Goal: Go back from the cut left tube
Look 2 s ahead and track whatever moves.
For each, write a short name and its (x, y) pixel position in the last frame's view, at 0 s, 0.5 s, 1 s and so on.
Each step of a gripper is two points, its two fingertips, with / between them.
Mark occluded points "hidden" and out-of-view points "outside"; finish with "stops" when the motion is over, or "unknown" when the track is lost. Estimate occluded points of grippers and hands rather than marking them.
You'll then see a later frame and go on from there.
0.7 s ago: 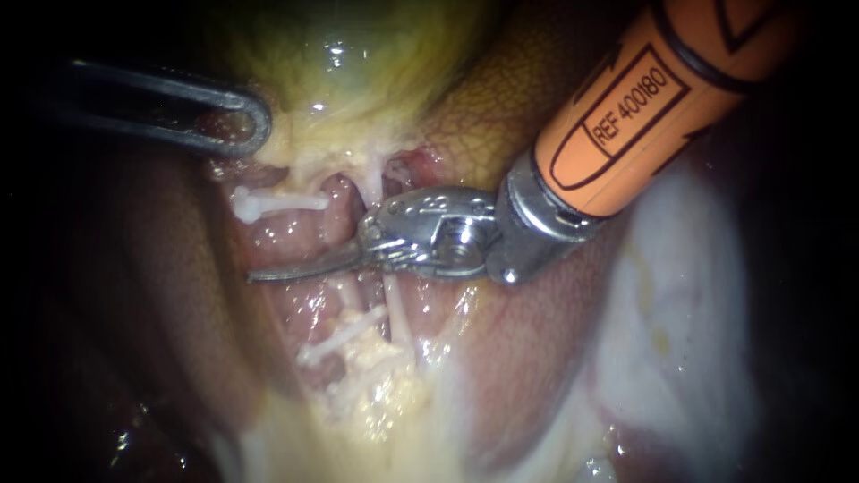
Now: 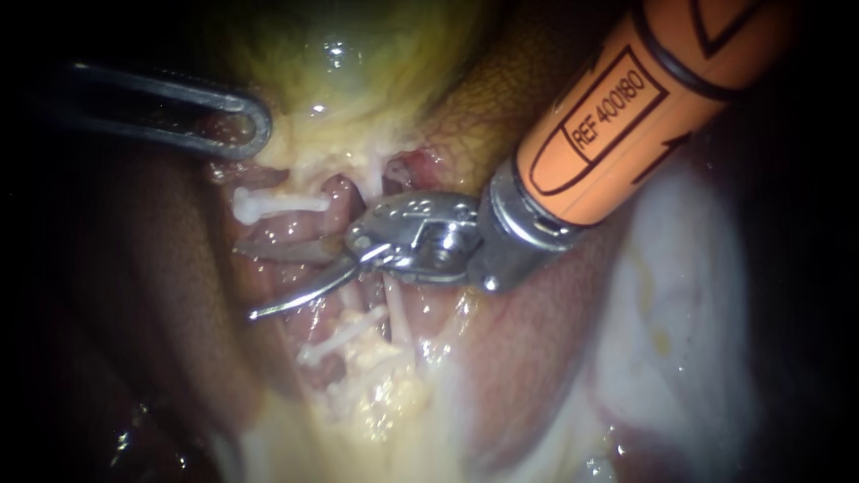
green-yellow gallbladder: (345, 70) (345, 70) (346, 70) (350, 73) (361, 81)
left gripper (fenestrated forceps): (270, 126)/(266, 138) (269, 128)/(265, 140) (270, 131)/(265, 144) (281, 140)/(275, 152) (303, 152)/(298, 164)
right gripper (curved scissors): (234, 248)/(248, 317) (348, 268)/(362, 347) (456, 276)/(468, 365) (521, 248)/(525, 341) (528, 247)/(532, 339)

